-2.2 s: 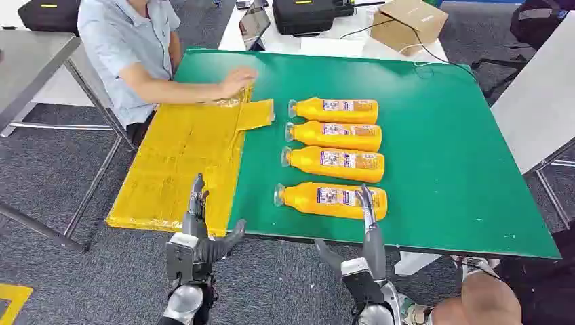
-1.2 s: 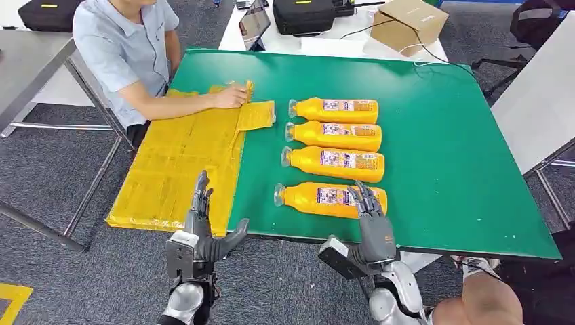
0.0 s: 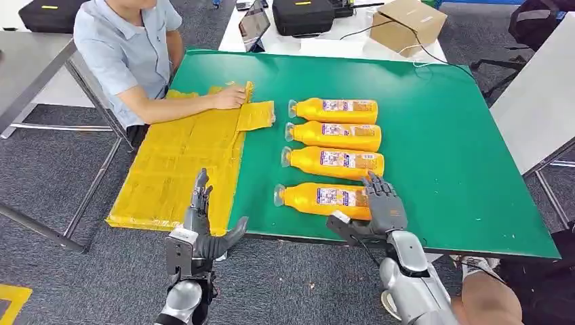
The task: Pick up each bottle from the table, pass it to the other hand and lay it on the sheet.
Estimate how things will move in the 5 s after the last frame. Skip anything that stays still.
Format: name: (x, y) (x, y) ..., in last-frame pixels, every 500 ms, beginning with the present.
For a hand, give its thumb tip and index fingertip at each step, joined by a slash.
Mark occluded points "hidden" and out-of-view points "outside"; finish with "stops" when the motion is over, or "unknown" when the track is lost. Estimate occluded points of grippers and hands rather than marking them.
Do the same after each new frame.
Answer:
orange detergent bottle: (332, 200) (332, 197) (320, 200) (308, 195) (275, 196) (239, 205) (230, 204) (228, 204) (220, 199) (211, 195) (203, 190)
left robot hand: (245, 217)/(204, 168) (245, 216)/(204, 168) (233, 211)/(192, 170) (226, 209)/(189, 171) (250, 219)/(217, 166) (256, 219)/(232, 162) (253, 216)/(231, 167) (251, 215)/(225, 180) (237, 212)/(222, 175) (223, 209)/(219, 171) (208, 206)/(216, 167)
right robot hand: (346, 223)/(363, 178) (347, 219)/(358, 182) (339, 225)/(348, 187) (327, 228)/(341, 187) (300, 229)/(313, 185) (270, 236)/(280, 189) (265, 247)/(274, 194) (269, 263)/(276, 202) (275, 259)/(280, 201) (281, 254)/(284, 200) (287, 250)/(288, 199)

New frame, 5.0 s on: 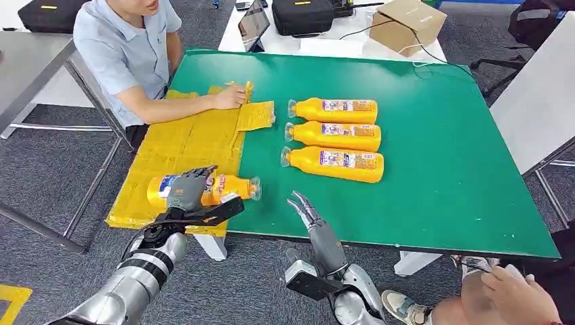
orange detergent bottle: (203, 190) (204, 192) (205, 193) (205, 193) (203, 191) (196, 179) (204, 128) (211, 88) stops
orange detergent bottle: (334, 163) (335, 164) (338, 169) (342, 186) (342, 197) (342, 194) (342, 194) (341, 193) (338, 193) (316, 194) (310, 185)
left robot hand: (208, 206)/(216, 167) (225, 197)/(216, 150) (231, 179)/(201, 127) (212, 162)/(160, 108) (205, 168)/(148, 108) (212, 171)/(159, 109) (211, 171)/(156, 109) (210, 167)/(152, 106) (212, 163)/(156, 105) (206, 176)/(154, 129) (246, 229)/(208, 163)
right robot hand: (287, 250)/(288, 199) (287, 248)/(290, 199) (289, 247)/(293, 200) (312, 232)/(319, 183) (335, 208)/(348, 161) (337, 208)/(347, 173) (341, 210)/(350, 173) (345, 210)/(350, 174) (343, 208)/(349, 177) (328, 221)/(333, 184) (319, 217)/(333, 174)
human hand (seated helper) on the left: (241, 87)/(246, 93) (273, 121)/(274, 130) (302, 155)/(297, 167) (307, 178)/(300, 191) (293, 185)/(287, 198) (223, 167)/(225, 178) (231, 133)/(234, 142) (238, 112)/(241, 119) stops

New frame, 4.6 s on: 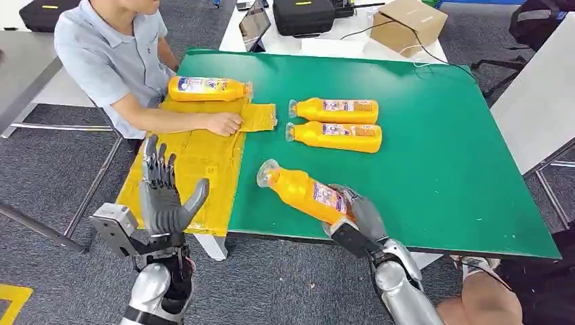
orange detergent bottle: (310, 195) (310, 183) (263, 203) (243, 209) (237, 210) (239, 211) (239, 201) (221, 187) (197, 175) (184, 175) (181, 182)
left robot hand: (205, 180)/(154, 135) (256, 242)/(221, 171) (263, 245)/(225, 192) (262, 238)/(232, 174) (254, 224)/(246, 180) (256, 222)/(245, 181) (259, 214)/(247, 171) (244, 194)/(221, 171) (212, 189)/(204, 154) (197, 191)/(198, 152) (197, 198)/(201, 159)
right robot hand: (324, 224)/(329, 186) (318, 215)/(334, 171) (276, 235)/(287, 187) (259, 249)/(263, 195) (256, 244)/(259, 195) (249, 253)/(252, 189) (261, 250)/(255, 180) (279, 242)/(273, 178) (329, 233)/(333, 171) (348, 228)/(355, 168) (345, 227)/(349, 168)
human hand (bystander) on the right: outside outside outside outside outside outside outside (520, 282)/(492, 287) (494, 268)/(469, 267) (489, 267)/(467, 264) (506, 272)/(483, 269)

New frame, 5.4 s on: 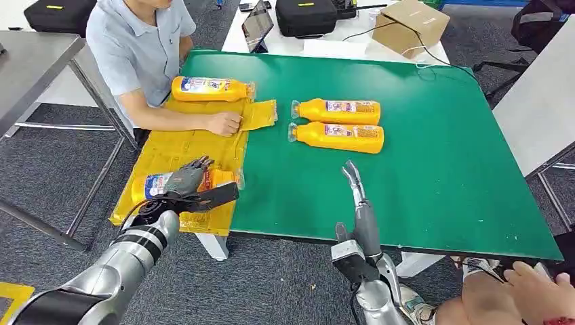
orange detergent bottle: (187, 186) (189, 187) (189, 186) (188, 184) (189, 148) (198, 109) (202, 103) stops
orange detergent bottle: (335, 136) (339, 148) (346, 193) (345, 202) (348, 201) (350, 198) (342, 196) (332, 199) (313, 203) (265, 205) (235, 213)
left robot hand: (209, 202)/(212, 159) (233, 207)/(228, 155) (228, 197)/(208, 138) (191, 193)/(149, 126) (171, 198)/(121, 131) (169, 198)/(124, 134) (173, 199)/(129, 134) (190, 215)/(148, 153) (215, 235)/(175, 173) (251, 248)/(216, 187) (261, 248)/(232, 180)
right robot hand: (340, 224)/(342, 168) (341, 227)/(344, 172) (345, 230)/(349, 175) (352, 225)/(363, 173) (361, 222)/(378, 176) (367, 221)/(381, 177) (366, 221)/(371, 183) (354, 231)/(363, 191) (334, 240)/(350, 196) (297, 243)/(310, 192) (276, 251)/(281, 195)
human hand (seated helper) on the left: (239, 115)/(242, 121) (302, 133)/(297, 146) (314, 183)/(303, 195) (254, 180)/(248, 201) (219, 138)/(220, 163) (226, 94)/(235, 120) (230, 118)/(234, 128) (232, 125)/(234, 132) stops

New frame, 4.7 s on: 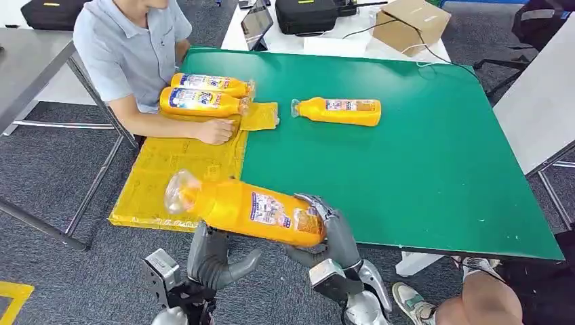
orange detergent bottle: (248, 211) (226, 214) (220, 213) (223, 209) (220, 200) (210, 183) (203, 175) (202, 180) (201, 184) stops
orange detergent bottle: (335, 110) (335, 110) (335, 110) (335, 110) (335, 110) (335, 110) (335, 110) (335, 110) (335, 110) (335, 110) (341, 157)
left robot hand: (260, 251)/(220, 192) (262, 246)/(240, 172) (252, 233)/(242, 174) (254, 229)/(242, 180) (244, 219)/(235, 178) (218, 202)/(217, 164) (208, 193)/(209, 155) (220, 197)/(219, 154) (232, 200)/(228, 153) (240, 189)/(226, 144) (159, 154)/(102, 118)
right robot hand: (288, 250)/(295, 195) (268, 251)/(272, 196) (256, 250)/(259, 196) (250, 252)/(253, 191) (252, 250)/(253, 187) (268, 242)/(263, 187) (277, 237)/(268, 188) (274, 238)/(265, 190) (271, 239)/(262, 192) (271, 239)/(263, 192) (300, 246)/(307, 194)
human hand (seated helper) on the left: (232, 121)/(233, 129) (234, 122)/(235, 129) (234, 122)/(235, 129) (234, 122)/(235, 129) (234, 122)/(235, 129) (235, 122)/(236, 129) (236, 122)/(237, 129) (236, 122)/(237, 129) (236, 121)/(238, 129) (287, 95)/(293, 106) (314, 149)/(299, 164)

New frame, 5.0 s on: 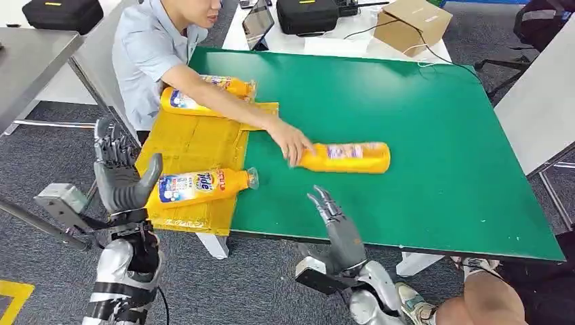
orange detergent bottle: (200, 187) (200, 187) (202, 165) (201, 142) (199, 126) stops
orange detergent bottle: (341, 157) (342, 194) (342, 191) (336, 190) (327, 180) (303, 185) (247, 209) (213, 220) (207, 211) (201, 189) (202, 174)
left robot hand: (159, 154)/(102, 118) (156, 189)/(101, 144) (168, 186)/(117, 137) (177, 183)/(131, 134) (201, 209)/(169, 159) (236, 249)/(218, 192) (252, 245)/(231, 184) (249, 231)/(229, 174) (239, 222)/(226, 187) (226, 202)/(207, 173) (201, 191)/(201, 154)
right robot hand: (300, 246)/(307, 194) (358, 231)/(372, 178) (362, 219)/(374, 174) (363, 212)/(369, 175) (351, 210)/(361, 174) (322, 224)/(338, 181) (283, 244)/(290, 196) (255, 254)/(261, 200) (252, 259)/(264, 196) (266, 248)/(274, 192) (275, 232)/(271, 187)
human hand (seated helper) on the left: (314, 149)/(299, 164) (311, 165)/(307, 181) (249, 148)/(252, 164) (207, 125)/(208, 142) (180, 128)/(177, 141) (168, 149)/(167, 157) (175, 148)/(175, 156) stops
human hand (bystander) on the right: outside outside outside (562, 233)/(548, 215) outside outside outside outside outside outside (516, 305)/(489, 305)

